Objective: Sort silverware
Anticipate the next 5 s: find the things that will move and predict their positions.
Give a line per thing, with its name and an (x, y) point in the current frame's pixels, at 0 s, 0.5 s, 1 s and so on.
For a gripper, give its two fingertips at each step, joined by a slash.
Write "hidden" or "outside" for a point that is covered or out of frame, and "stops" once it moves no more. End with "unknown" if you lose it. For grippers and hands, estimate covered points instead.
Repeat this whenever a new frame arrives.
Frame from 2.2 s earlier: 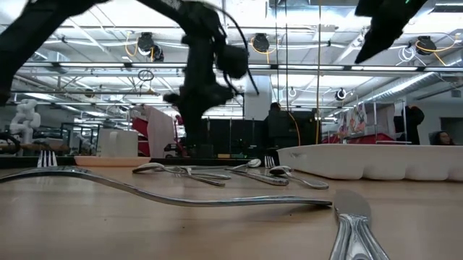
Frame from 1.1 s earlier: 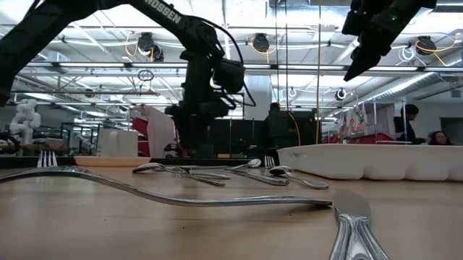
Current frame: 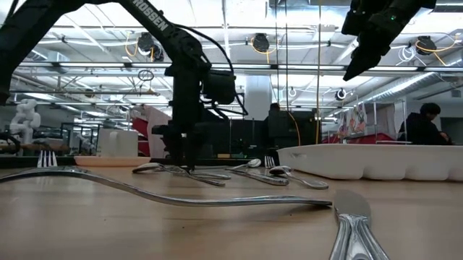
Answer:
silver table knife: (204, 168) (204, 168) (203, 168) (204, 169) (204, 169) (204, 169) (204, 169) (205, 169) (211, 170) (217, 172) (218, 172)
small silver spoon: (245, 165) (245, 165) (245, 165) (245, 165) (245, 165) (245, 165) (245, 165) (245, 165) (254, 166) (259, 166) (259, 166)
robot's left gripper: (176, 172)/(187, 173) (176, 179)/(177, 179) (178, 166)/(178, 166) (183, 99)/(185, 98) (165, 33)/(167, 30) (134, 32)/(135, 30) (118, 19)/(118, 16) (110, 15)/(111, 12) (103, 16)/(104, 13) stops
robot's right gripper: (346, 73)/(344, 80) (346, 73)/(344, 81) (346, 73)/(344, 80) (311, 73)/(308, 80) (237, 98)/(243, 106) (219, 117)/(209, 113) (194, 162)/(181, 152) (184, 174)/(176, 167) (196, 177)/(196, 177) (193, 160)/(193, 160) (216, 167)/(209, 166)

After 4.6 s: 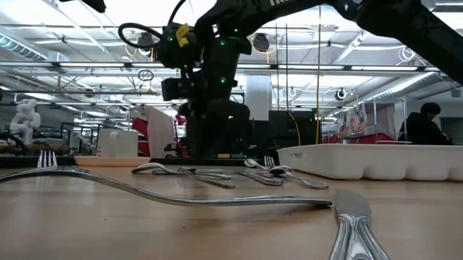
silver table knife: (218, 172) (218, 172) (218, 172) (218, 172) (220, 169) (220, 147) (229, 124) (274, 121) (319, 118) (340, 127) (331, 144)
robot's left gripper: (103, 15)/(104, 12) (104, 15)/(105, 13) (105, 16)/(106, 14) (105, 17)/(106, 15) (106, 17)/(106, 16) (106, 17)/(107, 16) (106, 17)/(107, 16) (106, 17)/(107, 16) (109, 18)/(110, 17) (114, 16)/(115, 15) (114, 16)/(115, 15)
robot's right gripper: (199, 159)/(199, 159) (215, 167)/(206, 164) (215, 183)/(208, 181) (214, 189)/(214, 189) (210, 170)/(210, 170) (205, 159)/(205, 159) (212, 109)/(212, 109) (262, 73)/(262, 73) (337, 83)/(337, 83) (335, 125)/(335, 125) (326, 151)/(326, 151)

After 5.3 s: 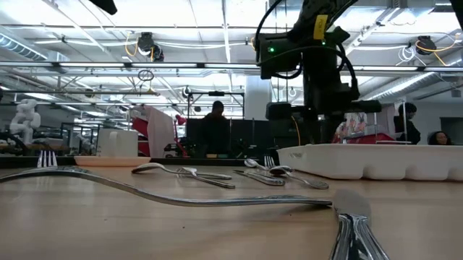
large silver fork: (156, 195) (156, 195) (156, 195) (156, 195) (156, 195) (156, 195) (162, 193) (206, 188) (203, 27) (271, 12) (308, 4)
robot's left gripper: (114, 16)/(115, 15) (114, 16)/(116, 15) (114, 16)/(116, 15) (117, 38)/(118, 36) (116, 46)/(117, 44) (112, 41)/(112, 39) (111, 41)/(112, 39) (112, 41)/(113, 39) (113, 41)/(114, 38) (125, 35)/(126, 32) outside
robot's right gripper: (322, 158)/(322, 158) (324, 159)/(313, 159) (309, 127)/(298, 126) (300, 80)/(284, 87) (324, 64)/(283, 78) (232, 155)/(199, 160) (240, 245)/(232, 239) (242, 198)/(242, 198) (224, 39)/(224, 40) (274, 19)/(274, 19) (319, 19)/(319, 19)

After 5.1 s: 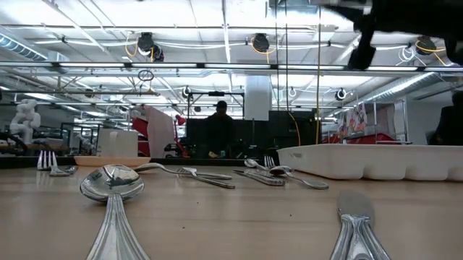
robot's right gripper: outside outside outside outside outside outside outside outside outside outside outside/(310, 13)

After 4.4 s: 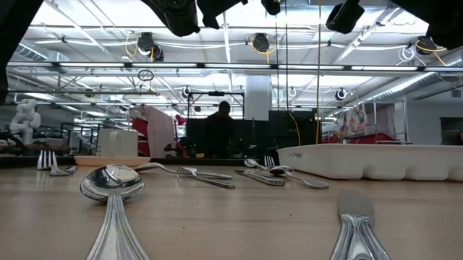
large silver fork: hidden hidden (310, 35) (325, 100) (341, 121) (338, 135) (337, 144) (338, 146) (340, 146) stops
robot's left gripper: outside outside (302, 35)/(302, 34) (325, 98)/(325, 97) (342, 116)/(342, 116) (331, 127)/(331, 127) (338, 142)/(338, 141) (333, 145)/(340, 137) (319, 117)/(323, 107) outside outside
robot's right gripper: outside outside/(303, 13) outside/(354, 2) outside/(361, 4) outside/(361, 4) outside/(361, 4) outside/(360, 4) outside/(360, 5) (367, 59)/(369, 78) (367, 108)/(370, 117) (348, 134)/(348, 134)

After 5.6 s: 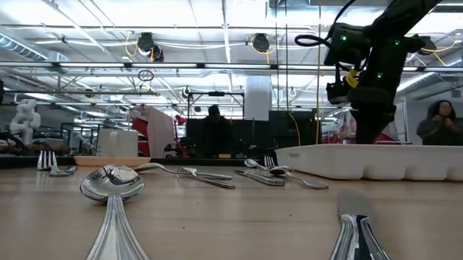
large silver fork: (351, 144) (356, 144) (362, 144) (362, 144) (362, 144) (363, 144) hidden hidden hidden hidden hidden
robot's left gripper: outside outside outside outside outside outside outside outside outside outside (152, 69)/(140, 57)
robot's right gripper: (358, 155)/(358, 155) (362, 156)/(362, 156) (360, 167)/(360, 167) (360, 168)/(360, 168) (359, 167)/(359, 167) (366, 169)/(366, 169) (358, 170)/(358, 170) (352, 169)/(352, 169) (331, 123)/(331, 123) (354, 111)/(354, 111) (418, 91)/(417, 91)

